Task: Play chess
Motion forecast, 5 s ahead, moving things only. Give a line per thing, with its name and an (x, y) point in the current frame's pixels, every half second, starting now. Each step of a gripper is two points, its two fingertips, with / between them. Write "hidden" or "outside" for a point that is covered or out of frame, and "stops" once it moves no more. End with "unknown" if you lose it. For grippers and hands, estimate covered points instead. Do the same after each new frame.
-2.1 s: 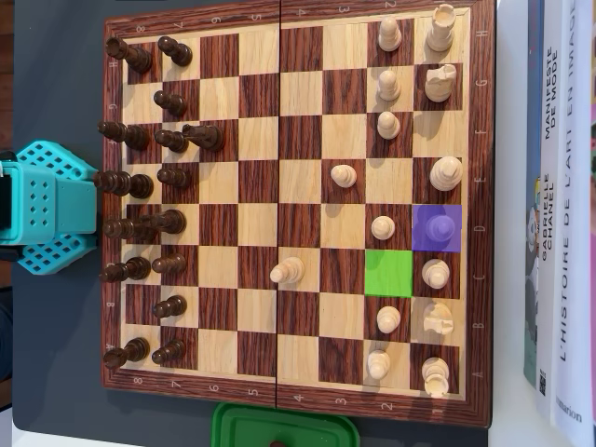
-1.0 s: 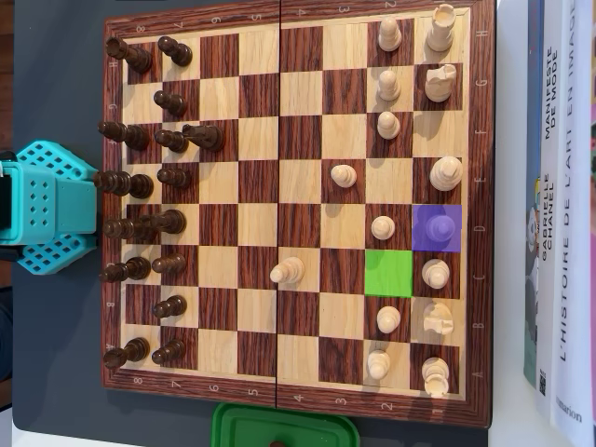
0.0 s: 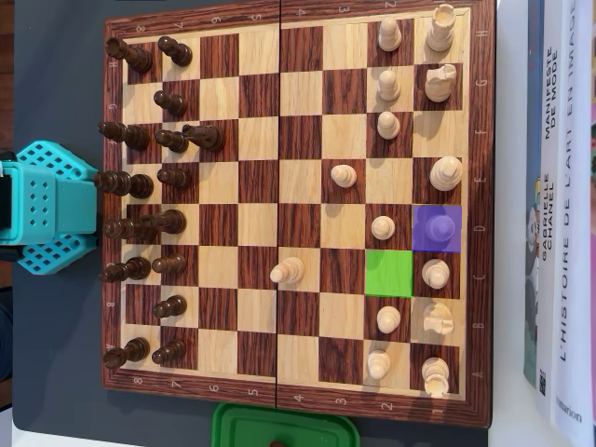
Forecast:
gripper: outside outside outside outside outside outside outside (118, 154)/(110, 182) (150, 173)/(146, 199) (203, 186)/(205, 208) (313, 194)/(317, 214)

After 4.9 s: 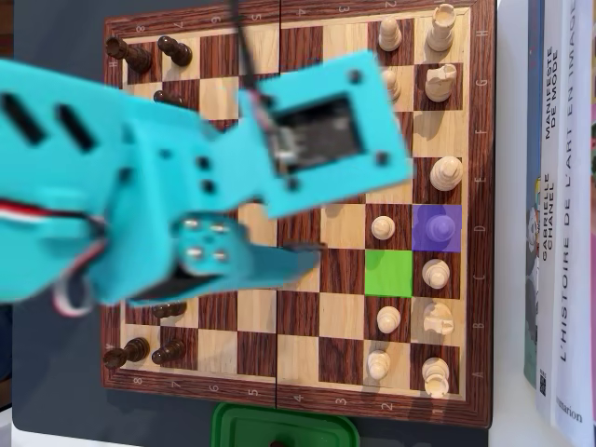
gripper: (303, 193)/(307, 213) (354, 195)/(358, 216) (407, 198)/(409, 219) (446, 201)/(448, 221) (451, 203)/(453, 223) (455, 204)/(457, 223) (442, 217)/(443, 236) (442, 213)/(443, 232) (442, 195)/(444, 214) (451, 195)/(453, 214) (451, 199)/(452, 218)

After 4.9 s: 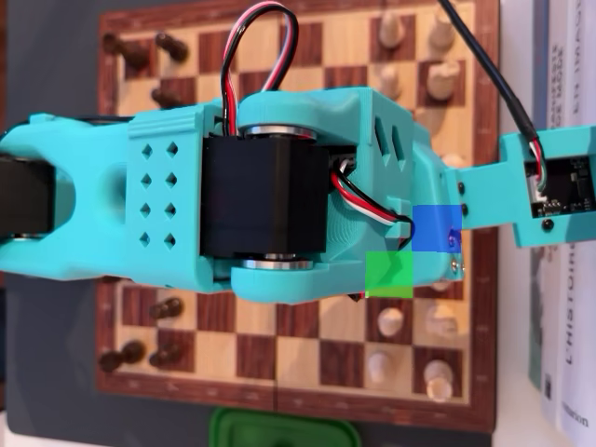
gripper: (451, 198)/(453, 217) (449, 201)/(451, 219) (449, 203)/(450, 211) (449, 203)/(449, 211) (448, 203)/(449, 211) (431, 212)/(432, 219) (414, 211)/(414, 219) (363, 231)/(364, 239) (366, 253)/(366, 260) (374, 253)/(374, 261) (375, 252)/(375, 259)

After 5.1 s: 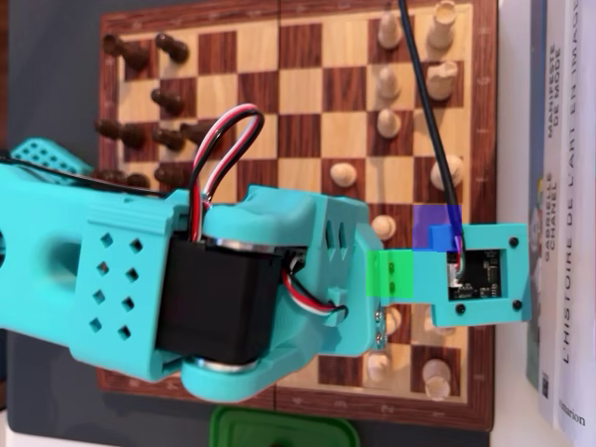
gripper: (376, 252)/(376, 259) (383, 253)/(382, 260) (383, 253)/(383, 261) (383, 253)/(383, 266) (383, 253)/(383, 273) (358, 251)/(358, 273) (263, 240)/(262, 265) (202, 229)/(200, 253) (227, 221)/(223, 247) (126, 150)/(120, 188) outside

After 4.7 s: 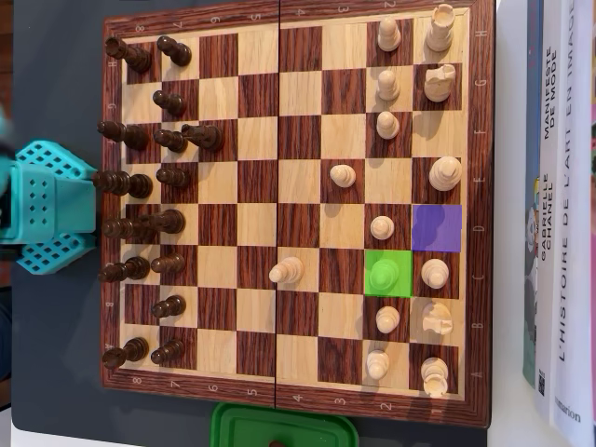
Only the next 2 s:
gripper: (14, 117)/(5, 162) outside outside outside outside

